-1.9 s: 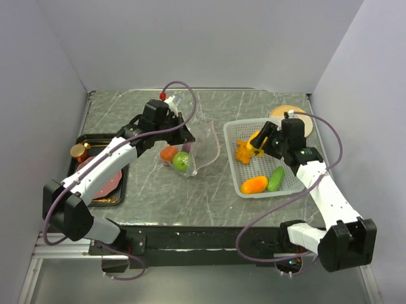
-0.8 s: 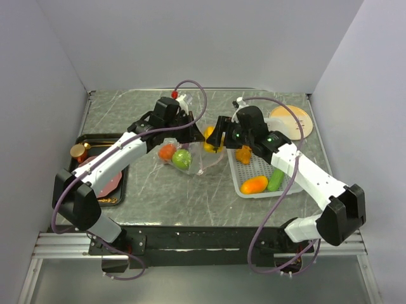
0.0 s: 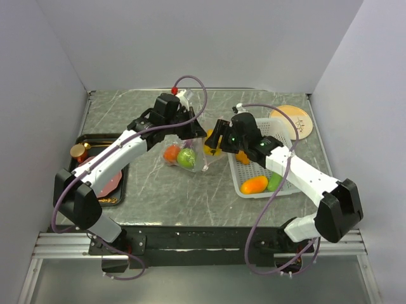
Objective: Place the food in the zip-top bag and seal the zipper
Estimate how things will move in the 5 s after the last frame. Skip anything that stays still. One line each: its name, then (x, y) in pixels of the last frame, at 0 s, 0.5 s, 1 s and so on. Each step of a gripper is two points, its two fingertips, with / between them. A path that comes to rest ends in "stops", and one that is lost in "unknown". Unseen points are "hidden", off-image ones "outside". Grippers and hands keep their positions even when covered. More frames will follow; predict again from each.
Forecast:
clear zip-top bag: (195, 148) (195, 148) (195, 146) (190, 141) (168, 132) (169, 144) (175, 155) stops
yellow bell pepper: (214, 143) (213, 141) (202, 151) (192, 146) (171, 140) (170, 153) (174, 162) stops
orange-red tomato: (172, 153) (172, 154) (170, 154) (164, 153) (150, 158) (145, 169) (147, 175) stops
green apple: (187, 158) (187, 158) (185, 159) (177, 156) (157, 154) (159, 165) (167, 173) stops
purple onion: (188, 145) (187, 145) (187, 146) (180, 141) (158, 136) (154, 148) (156, 155) stops
robot's left gripper: (206, 134)/(206, 134) (205, 135)/(205, 135) (203, 135)/(203, 135) (190, 129)/(190, 129) (157, 112)/(157, 112) (161, 121)/(161, 121) (187, 135)/(187, 135) (187, 137)/(187, 137) stops
robot's right gripper: (207, 142)/(220, 145) (206, 138)/(222, 142) (221, 128)/(239, 133) (239, 139)/(257, 146) (237, 137)/(254, 145) (235, 140)/(253, 147) (244, 149)/(260, 157) (238, 152)/(250, 160) (238, 152)/(249, 161) (242, 154)/(246, 157) (245, 151)/(245, 151)

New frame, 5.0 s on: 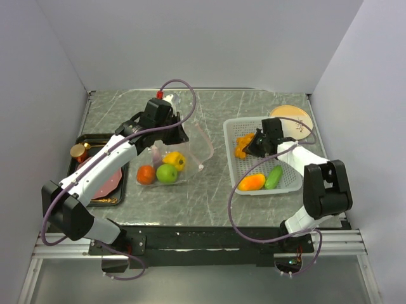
orange ginger root: (244, 146) (246, 134) (218, 142) (211, 150) (201, 148) (195, 155) (189, 158) (186, 161) stops
robot's left gripper: (188, 139)/(188, 139) (191, 140)/(191, 140) (196, 143)/(196, 143) (196, 144)/(196, 144) (196, 144)/(196, 144) (196, 144)/(196, 144) (189, 134)/(189, 134) (193, 142)/(193, 142) stops
robot's right gripper: (245, 151)/(245, 151) (248, 140)/(248, 141) (224, 148)/(224, 148) (217, 157)/(217, 157) (204, 154)/(204, 154) (197, 152)/(205, 152) (226, 136)/(240, 140) (254, 144)/(271, 150) (258, 140)/(274, 147) (260, 137)/(275, 144) (261, 136)/(276, 143)

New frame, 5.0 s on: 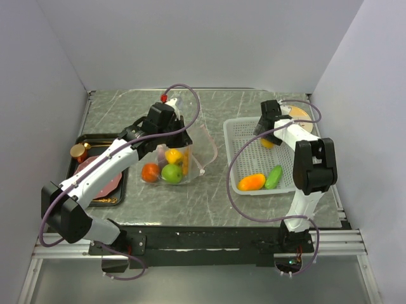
small yellow lemon: (267, 142) (266, 141) (260, 145) (237, 145) (213, 147) (201, 153) (195, 156) stops
orange mango: (252, 182) (252, 182) (252, 182) (252, 182) (252, 182) (252, 182) (252, 182) (252, 182) (250, 182) (247, 173) (247, 159)
robot's right gripper: (261, 136)/(275, 143) (260, 139)/(273, 144) (253, 142)/(265, 148) (227, 138)/(239, 142) (205, 144)/(217, 145) (194, 147)/(209, 148) (224, 133)/(242, 139) (251, 165)/(269, 176) (248, 174)/(265, 185) (246, 162)/(257, 169) (245, 148)/(258, 154)

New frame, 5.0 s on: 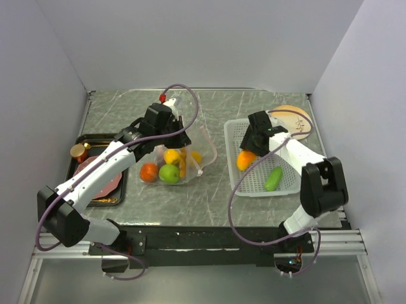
orange mango: (247, 158) (251, 165) (251, 165) (250, 165) (248, 164) (248, 164) (246, 155) (228, 148) (212, 149) (204, 150) (199, 151)
robot's right gripper: (245, 149)/(258, 154) (243, 149)/(261, 155) (242, 152)/(260, 157) (246, 164)/(258, 166) (245, 162)/(256, 164) (241, 164)/(255, 167) (242, 159)/(255, 162) (220, 147)/(231, 149) (206, 154)/(217, 155) (197, 157)/(207, 157) (192, 154)/(202, 154)

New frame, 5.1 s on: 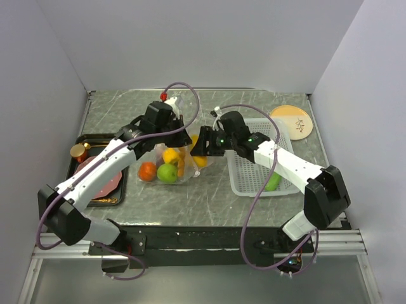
clear zip-top bag: (178, 156) (178, 151) (185, 149) (192, 154) stops
yellow bell pepper: (171, 156) (171, 153) (178, 151) (187, 156) stops
orange ginger root: (181, 163) (179, 162) (185, 161) (195, 163) stops
small yellow lemon: (199, 161) (194, 157) (197, 151) (206, 155) stops
orange mango: (198, 151) (188, 150) (189, 149) (197, 157) (195, 159) stops
green cucumber: (273, 179) (273, 179) (273, 179) (273, 179) (273, 179) (269, 177) (259, 171) (254, 161) (254, 162) (254, 162) (253, 159)
orange-red tomato: (147, 171) (151, 170) (161, 170) stops
green apple: (167, 173) (167, 170) (175, 169) (183, 172) stops
purple onion: (160, 154) (160, 153) (168, 155) (176, 159) stops
robot's left gripper: (191, 141)/(191, 141) (186, 138)/(186, 138) (171, 127)/(171, 127) (188, 141)/(188, 141) stops
robot's right gripper: (190, 154)/(201, 154) (198, 145)/(215, 145) (235, 143)/(255, 149) (248, 152)/(268, 161) (263, 167)/(281, 179) (266, 169)/(279, 178) (257, 163)/(265, 167) (248, 148)/(263, 156) (249, 157)/(263, 163) (250, 161)/(260, 165) (250, 160)/(258, 163)

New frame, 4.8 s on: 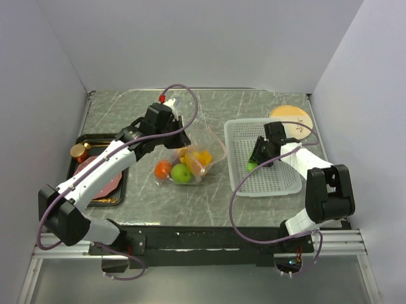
clear zip-top bag: (192, 156) (192, 156) (192, 156) (192, 156) (191, 155) (189, 155) (187, 155) (185, 158) (185, 158) stops
yellow bell pepper: (187, 157) (187, 157) (187, 157) (187, 157) (186, 157) (185, 157) (184, 158) (183, 161) (183, 161) (183, 164) (181, 164)
small yellow lemon: (206, 157) (206, 157) (206, 157) (206, 157) (205, 156) (203, 156) (201, 158) (199, 161) (200, 161) (198, 164) (197, 163)
orange mango: (196, 161) (196, 161) (196, 161) (196, 161) (195, 160) (195, 159) (193, 160) (191, 164) stops
green cucumber: (253, 160) (253, 156) (244, 138) (219, 141) (213, 145) (213, 148) (211, 158) (206, 153) (212, 158) (203, 157) (202, 154)
orange-red tomato: (163, 170) (163, 170) (163, 170) (163, 170) (162, 169) (162, 168) (160, 168) (158, 165) stops
green apple: (181, 174) (181, 174) (181, 174) (181, 174) (181, 173) (179, 172) (178, 172) (173, 172) stops
robot's left gripper: (190, 142)/(190, 142) (190, 142)/(190, 142) (191, 142)/(191, 142) (192, 143)/(192, 143) (192, 142)/(192, 142) (192, 139)/(192, 139) (194, 142)/(194, 142) (194, 148)/(194, 148) (193, 146)/(193, 146) (196, 151)/(196, 151) (197, 150)/(197, 150)
robot's right gripper: (250, 161)/(258, 164) (250, 156)/(258, 160) (243, 139)/(250, 141) (215, 143)/(221, 143) (206, 150)/(213, 149) (212, 153)/(219, 152) (208, 162)/(215, 161) (205, 155)/(212, 155) (210, 159)/(218, 159) (201, 158)/(208, 160) (201, 154)/(208, 156)

